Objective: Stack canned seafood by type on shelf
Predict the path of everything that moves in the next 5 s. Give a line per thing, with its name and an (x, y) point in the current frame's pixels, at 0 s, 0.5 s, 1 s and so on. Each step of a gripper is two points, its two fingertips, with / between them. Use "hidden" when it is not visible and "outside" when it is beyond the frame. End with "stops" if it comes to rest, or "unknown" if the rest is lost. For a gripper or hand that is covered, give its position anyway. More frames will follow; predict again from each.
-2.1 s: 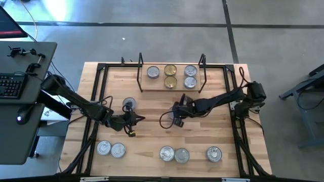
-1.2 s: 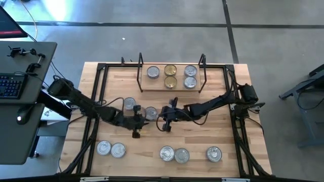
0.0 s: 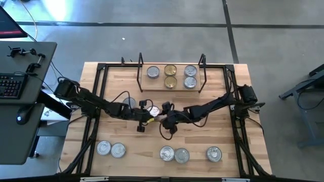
silver can with purple label: (154, 111) (154, 112) (156, 111) (155, 92) (152, 86) (152, 85) stops
robot's left gripper: (153, 117)/(153, 117) (155, 117)/(155, 117) (150, 110)/(151, 111) (139, 107)/(139, 108) (138, 109)/(138, 110) stops
robot's right gripper: (160, 121)/(158, 115) (158, 117)/(156, 111) (159, 114)/(158, 110) (156, 94)/(157, 91) (154, 88)/(154, 85) (154, 90)/(154, 83) (156, 91)/(156, 84) (157, 91)/(159, 84) (151, 97)/(151, 96) (153, 91)/(153, 90) (154, 88)/(154, 88)

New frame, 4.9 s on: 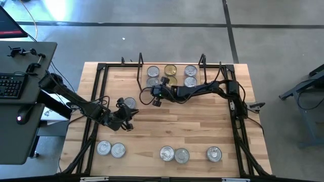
robot's left gripper: (139, 110)/(139, 111) (139, 110)/(139, 111) (139, 111)/(140, 111) (140, 110)/(140, 111) (140, 111)/(141, 111) (140, 111)/(141, 111) (140, 111)/(141, 111) (140, 111)/(141, 111) (140, 111)/(141, 112) (144, 115)/(144, 115) (152, 117)/(152, 118)
robot's right gripper: (154, 89)/(154, 88) (156, 85)/(156, 84) (173, 99)/(173, 99) (166, 91)/(166, 91) (173, 86)/(174, 85) (174, 82)/(174, 81) (175, 80)/(175, 79) (170, 85)/(170, 84) (164, 95)/(164, 94) (183, 137)/(182, 137) (176, 142)/(176, 141)

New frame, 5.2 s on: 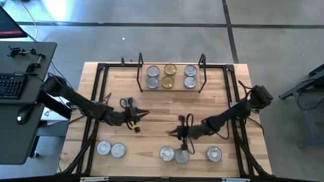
silver can with blue label: (129, 104) (129, 104) (129, 104) (131, 105) (136, 109) (145, 116) (148, 115) (149, 114) (150, 114) (158, 110) (174, 90)
robot's left gripper: (149, 111)/(149, 112) (136, 107)/(136, 108) (131, 106)/(133, 110) (130, 107)/(130, 110) (137, 113)/(137, 114) (146, 120)/(146, 120) (148, 116)/(148, 116) (149, 116)/(149, 116) (150, 115)/(150, 116) (147, 120)/(147, 123) (152, 120)/(152, 124)
robot's right gripper: (169, 134)/(169, 134) (165, 126)/(165, 124) (165, 128)/(165, 125) (165, 128)/(165, 125) (165, 125)/(164, 121) (164, 119)/(164, 110) (153, 122)/(152, 114) (151, 119)/(150, 111) (150, 117)/(150, 113) (153, 119)/(154, 115) (176, 87)/(178, 83)

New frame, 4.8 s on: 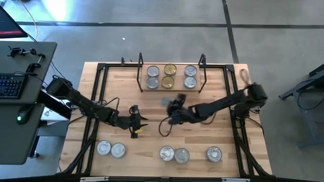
silver can with blue label: (167, 103) (184, 71) (191, 69) hidden (191, 69) stops
robot's left gripper: (148, 120)/(148, 124) (155, 120)/(155, 124) (155, 120)/(155, 124) stops
robot's right gripper: (167, 105)/(168, 101) (183, 74)/(184, 70) (189, 72)/(190, 69) (188, 75)/(189, 69) (187, 75)/(189, 69) (171, 116)/(170, 109) (203, 154)/(203, 152) (206, 158)/(206, 158) (203, 162)/(203, 162) (185, 158)/(185, 158) (171, 158)/(171, 158)

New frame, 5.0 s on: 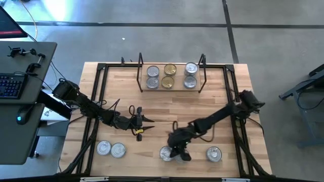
silver pull-tab can: (167, 153) (166, 148) (162, 140) (158, 132) (155, 125) (156, 124) (157, 123) (161, 122) (163, 122) (165, 98) (168, 74)
robot's left gripper: (155, 122)/(155, 126) (154, 122)/(155, 126) (154, 124)/(153, 128) (150, 129)/(149, 133) (155, 131)/(154, 135) (157, 129)/(156, 132) (157, 129)/(157, 129) (161, 126)/(161, 126) (163, 125)/(163, 125) (152, 111)/(152, 111) (141, 101)/(141, 101)
robot's right gripper: (171, 158)/(171, 158) (169, 147)/(169, 147) (158, 126)/(158, 126) (163, 125)/(163, 125) (169, 125)/(169, 125) (167, 128)/(167, 124) (167, 131)/(167, 123) (167, 129)/(166, 121) (166, 127)/(165, 121) (168, 112)/(168, 108) (168, 77)/(169, 73)

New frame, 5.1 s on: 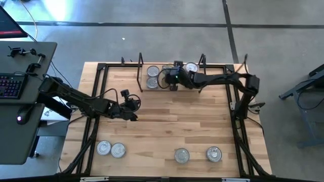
silver can: (104, 148) (104, 148) (104, 148) (104, 148) (104, 148) (104, 148) hidden hidden hidden (117, 138) (117, 138)
silver can with purple label: (118, 150) (118, 150) (118, 150) (118, 150) (118, 150) (118, 150) (121, 150) (126, 151) (129, 144) (136, 132) (141, 129)
robot's left gripper: (140, 100)/(141, 101) (140, 101)/(141, 101) (141, 102)/(141, 102) (141, 104)/(141, 104) (136, 117)/(136, 117) (110, 141)/(110, 141) (107, 149)/(107, 149) (120, 141)/(120, 141) (130, 144)/(130, 144) (142, 124)/(142, 124) (138, 116)/(138, 116)
robot's right gripper: (168, 75)/(168, 71) (170, 71)/(170, 68) (171, 73)/(172, 67) (171, 75)/(172, 68) (156, 110)/(155, 102) (153, 119)/(152, 111) (164, 111)/(165, 103) (164, 112)/(165, 104) (164, 112)/(165, 104) (163, 117)/(163, 109) (157, 121)/(157, 113)

